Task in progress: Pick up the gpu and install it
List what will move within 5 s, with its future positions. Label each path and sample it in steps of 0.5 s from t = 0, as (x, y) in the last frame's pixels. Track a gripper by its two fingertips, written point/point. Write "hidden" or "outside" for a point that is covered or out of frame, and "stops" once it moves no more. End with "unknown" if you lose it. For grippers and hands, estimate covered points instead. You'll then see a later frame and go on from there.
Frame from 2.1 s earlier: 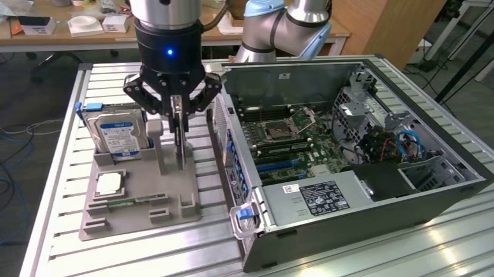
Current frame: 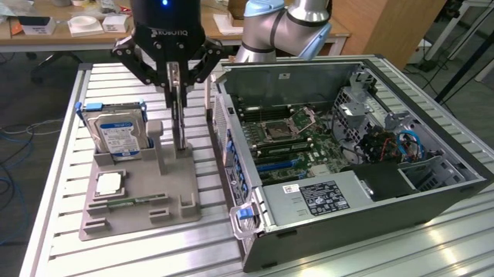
graphics card: (177, 110) (176, 107) (176, 105) (178, 105) (180, 104) (183, 103) (187, 102) (191, 102) (195, 102) (198, 102) (200, 102)
gripper: (182, 107)/(171, 108) (182, 103)/(171, 103) (182, 102)/(171, 103) (183, 102)/(172, 103) (185, 102)/(174, 102) (188, 102)/(177, 102) (192, 102)/(181, 102) (196, 101)/(185, 102) (200, 101)/(189, 101) (202, 101)/(191, 101) (204, 101)/(193, 101)

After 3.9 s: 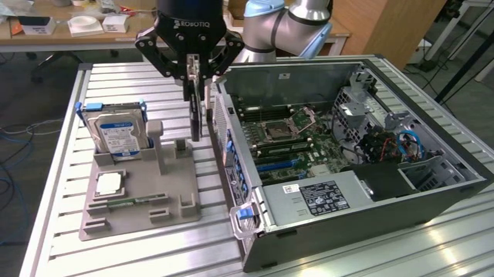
graphics card: (194, 102) (197, 102) (199, 102) (201, 102) (202, 101) (203, 101) (204, 101) (206, 101) (210, 101) (217, 100) (224, 99)
gripper: (200, 101)/(189, 101) (202, 101)/(191, 101) (204, 101)/(193, 101) (205, 101)/(194, 101) (206, 100)/(195, 101) (207, 100)/(196, 101) (209, 100)/(198, 101) (209, 100)/(199, 101) (213, 100)/(203, 100) (220, 99)/(210, 100) (227, 98)/(217, 99)

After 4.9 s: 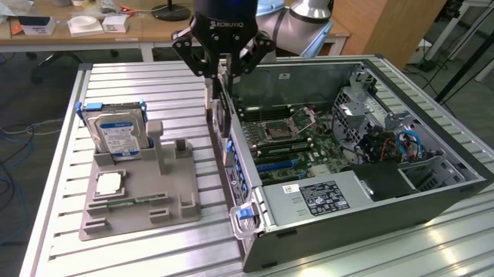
graphics card: (223, 99) (230, 98) (236, 98) (242, 97) (249, 96) (254, 95) (261, 94) (268, 94) (275, 93) (281, 92) (285, 91)
gripper: (226, 98)/(216, 99) (232, 98)/(222, 98) (238, 97)/(228, 98) (244, 97)/(234, 98) (250, 96)/(241, 97) (257, 96)/(247, 97) (264, 95)/(255, 96) (272, 94)/(263, 95) (278, 94)/(269, 95) (284, 93)/(275, 94) (289, 93)/(280, 94)

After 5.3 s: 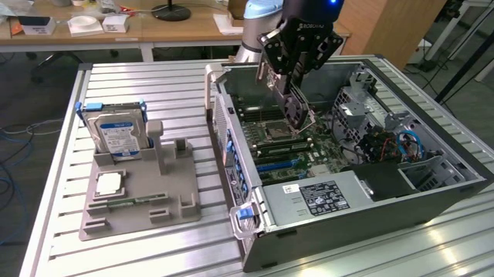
graphics card: (288, 90) (292, 89) (295, 87) (299, 86) (302, 84) (305, 84) (308, 83) (311, 82) stops
gripper: (291, 92)/(283, 94) (294, 91)/(286, 92) (298, 90)/(290, 91) (302, 88)/(294, 89) (306, 87)/(298, 88) (309, 85)/(301, 86) (312, 84)/(304, 85) (317, 83)/(309, 84) stops

